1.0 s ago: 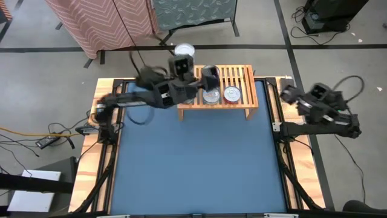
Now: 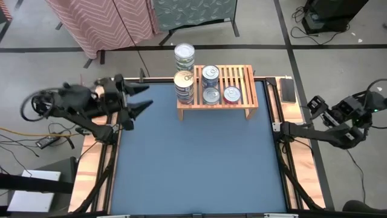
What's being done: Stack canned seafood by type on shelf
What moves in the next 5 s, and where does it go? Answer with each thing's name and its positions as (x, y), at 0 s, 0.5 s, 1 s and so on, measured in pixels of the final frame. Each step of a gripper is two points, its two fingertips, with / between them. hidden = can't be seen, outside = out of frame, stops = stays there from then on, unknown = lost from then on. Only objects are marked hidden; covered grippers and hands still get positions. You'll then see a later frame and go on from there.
robot's left gripper: (149, 85)/(153, 99) (138, 97)/(140, 106) (142, 104)/(144, 112) (146, 112)/(149, 118) (149, 117)/(150, 122) (138, 134)/(129, 148) (133, 136)/(124, 149) (140, 139)/(132, 152) (145, 135)/(140, 148) (148, 145)/(141, 157) (149, 142)/(143, 155)
robot's right gripper: (323, 132)/(310, 119) (308, 137)/(297, 125) (283, 142)/(270, 133) (287, 145)/(274, 138) (271, 148)/(259, 140) (269, 148)/(258, 139) (274, 148)/(264, 139) (244, 133)/(241, 123) (241, 128)/(240, 118) stops

